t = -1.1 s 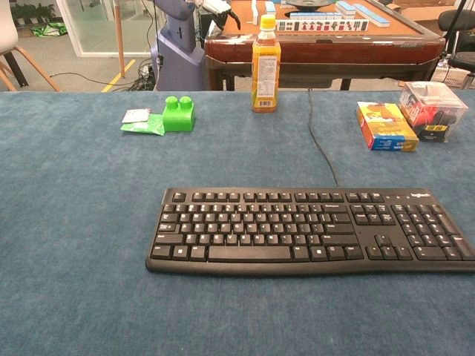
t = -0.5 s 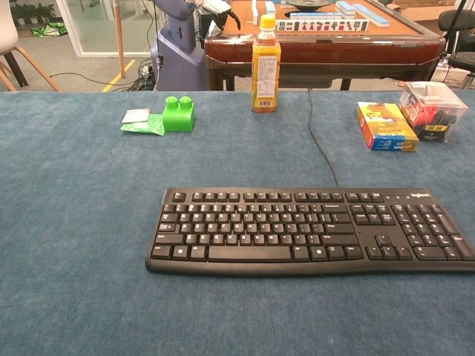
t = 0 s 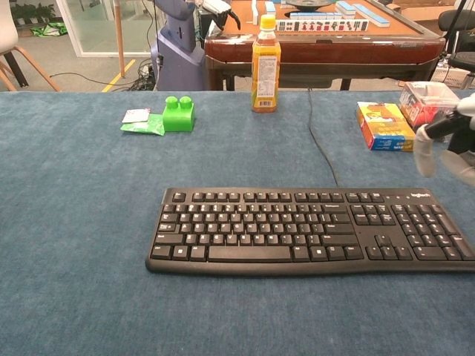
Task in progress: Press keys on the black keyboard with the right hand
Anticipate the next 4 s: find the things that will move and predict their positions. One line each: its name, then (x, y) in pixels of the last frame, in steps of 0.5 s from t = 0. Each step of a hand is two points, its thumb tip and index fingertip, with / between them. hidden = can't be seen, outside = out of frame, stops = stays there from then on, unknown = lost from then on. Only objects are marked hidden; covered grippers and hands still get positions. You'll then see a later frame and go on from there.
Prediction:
white five-fingered robot hand: (444, 154)/(428, 174) (367, 171)/(349, 193) (322, 194)/(309, 215) (301, 212)/(290, 233) (286, 229)/(277, 248) (280, 234)/(271, 254) (279, 216)/(257, 228) (355, 145)/(328, 157) (442, 119)/(474, 74)

